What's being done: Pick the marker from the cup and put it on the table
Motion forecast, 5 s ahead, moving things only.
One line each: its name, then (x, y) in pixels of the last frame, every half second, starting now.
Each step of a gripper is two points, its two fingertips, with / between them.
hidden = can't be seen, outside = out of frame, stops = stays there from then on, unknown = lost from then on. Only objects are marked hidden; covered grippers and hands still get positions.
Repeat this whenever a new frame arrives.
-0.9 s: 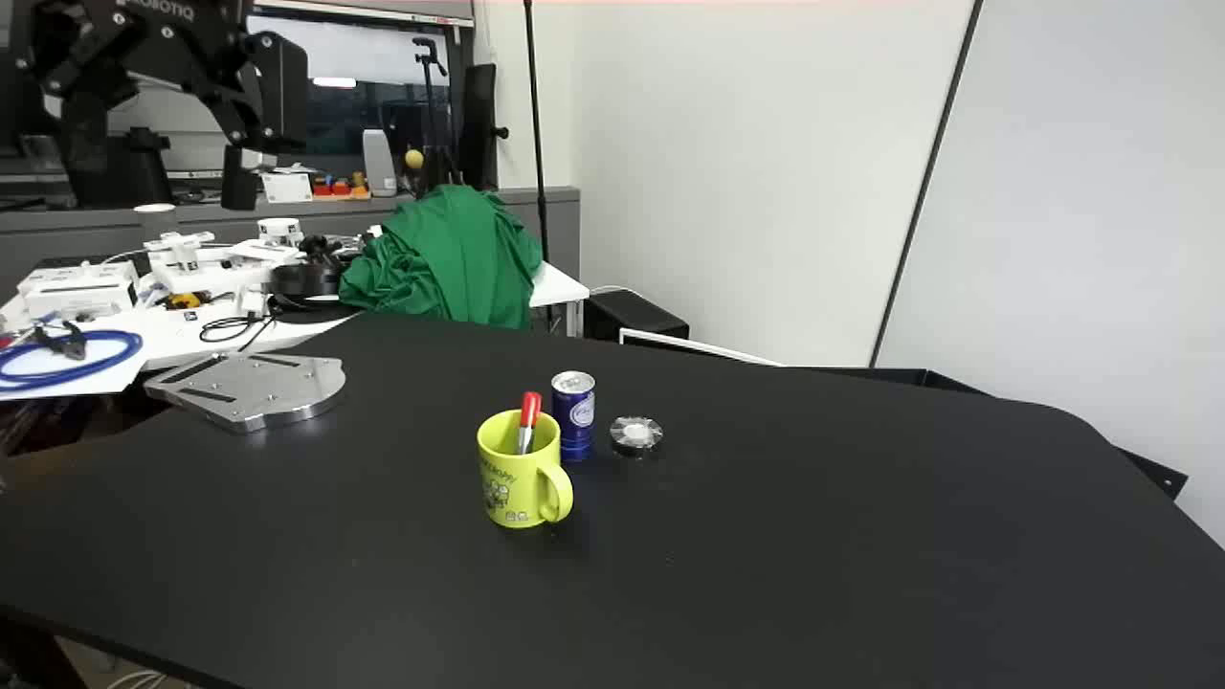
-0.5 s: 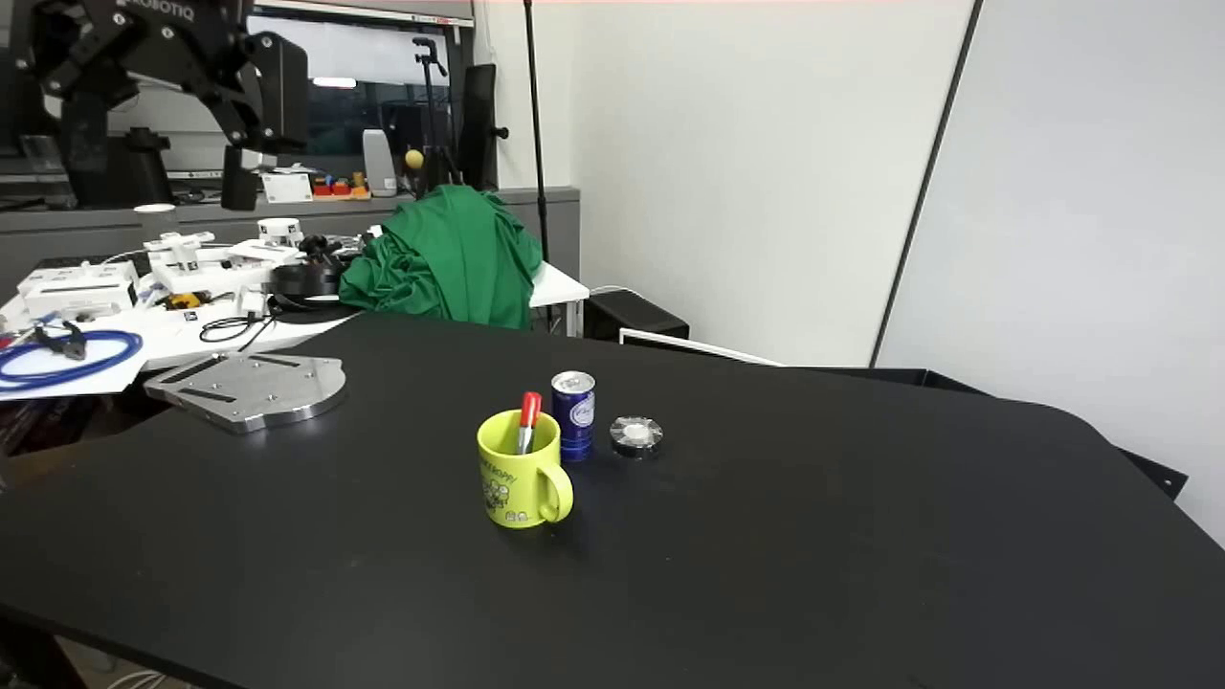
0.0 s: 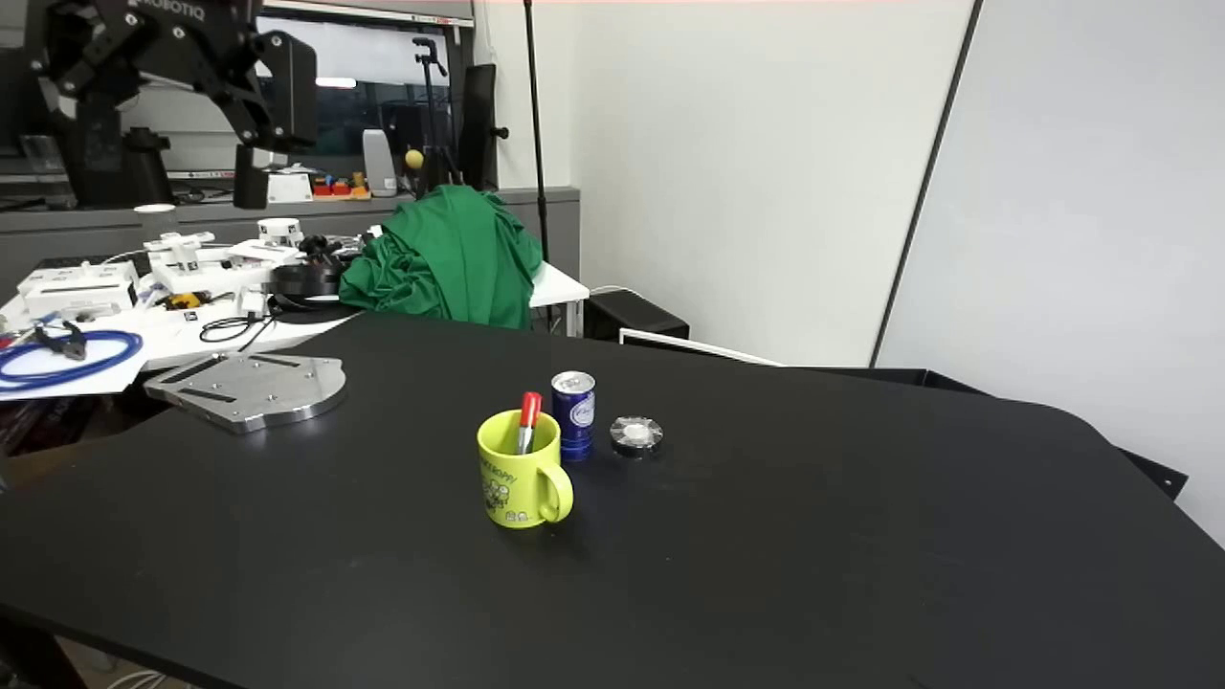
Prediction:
gripper: (250, 203)/(112, 167) (360, 186)/(243, 159) (506, 160)/(406, 147) (589, 210)/(505, 201) (601, 254)/(529, 241) (592, 321)/(529, 301) (567, 380)/(514, 350) (554, 404)/(506, 370) (549, 407)/(504, 372) (550, 412)/(509, 379) (542, 412)/(525, 397)

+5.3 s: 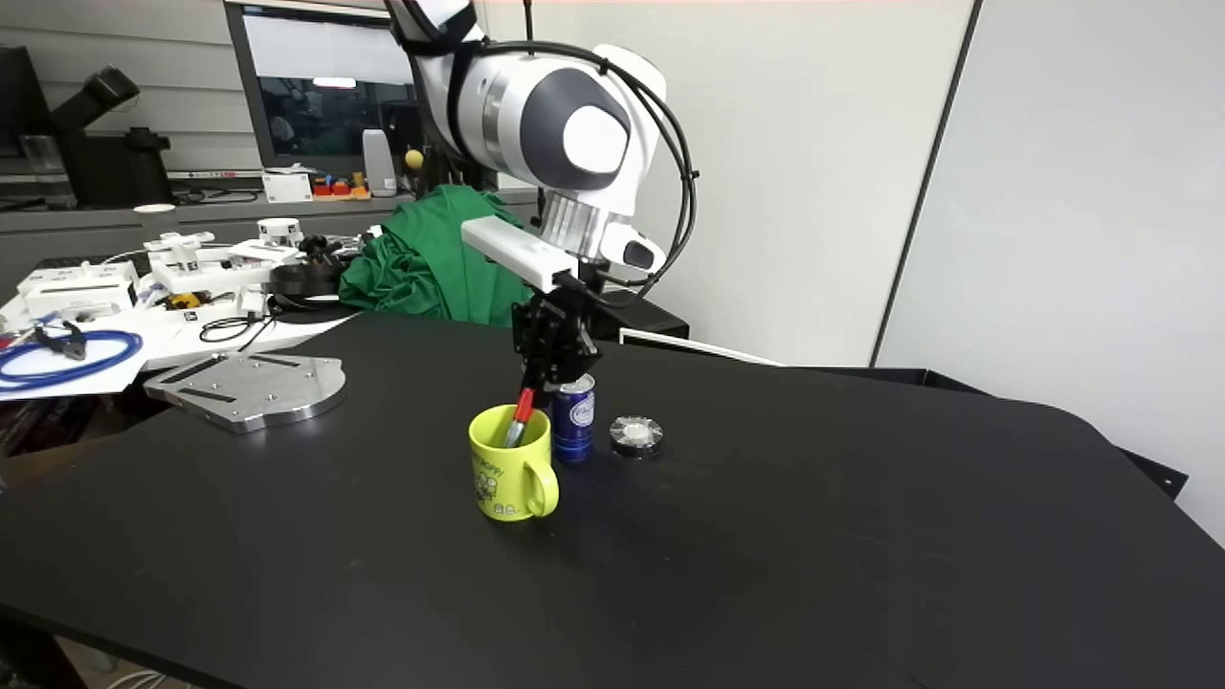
grey marker with red cap: (509, 442) (505, 413) (511, 328) (536, 283) (574, 307) (612, 331) (654, 355) (711, 382) (749, 402) (768, 428) (779, 468)
gripper: (541, 405)/(531, 396) (539, 376)/(529, 368) (541, 286)/(530, 279) (573, 240)/(562, 232) (639, 246)/(628, 235) (659, 289)/(651, 276) (713, 334)/(704, 319) (774, 376)/(762, 357) (810, 369)/(797, 352) (823, 400)/(810, 384) (836, 440)/(823, 424)

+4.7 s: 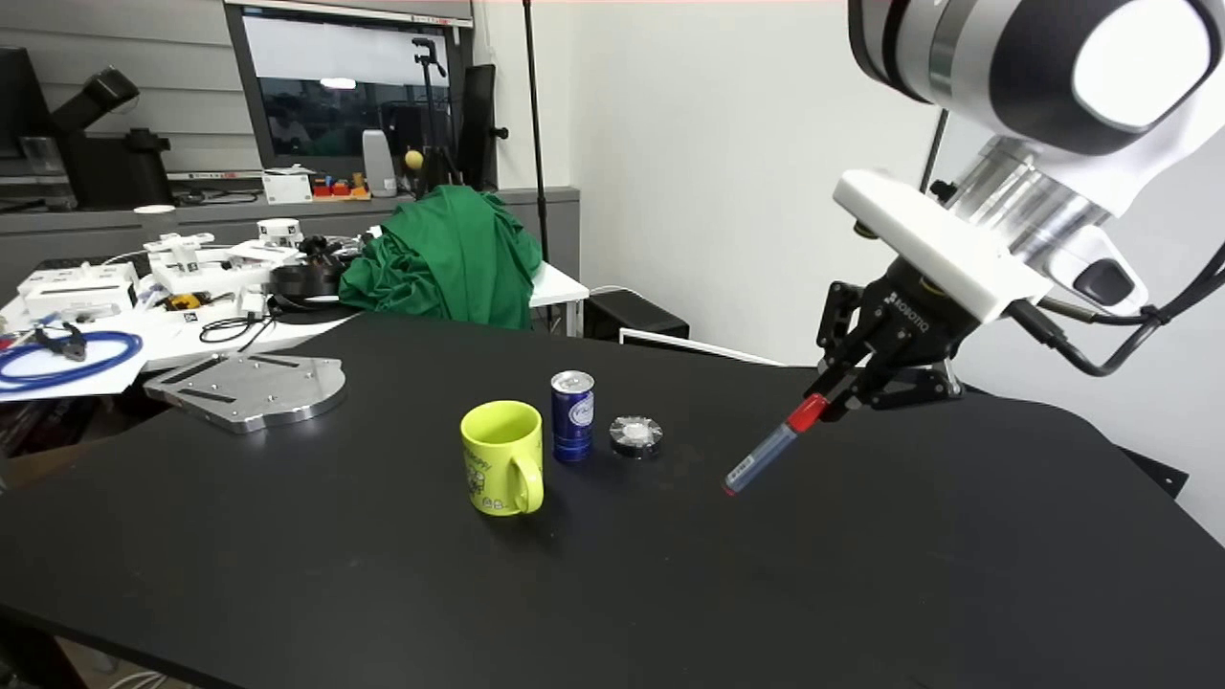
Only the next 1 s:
grey marker with red cap: (775, 444) (782, 490) (790, 535)
gripper: (829, 419)/(816, 402) (838, 462)/(826, 446) (848, 489)/(825, 458)

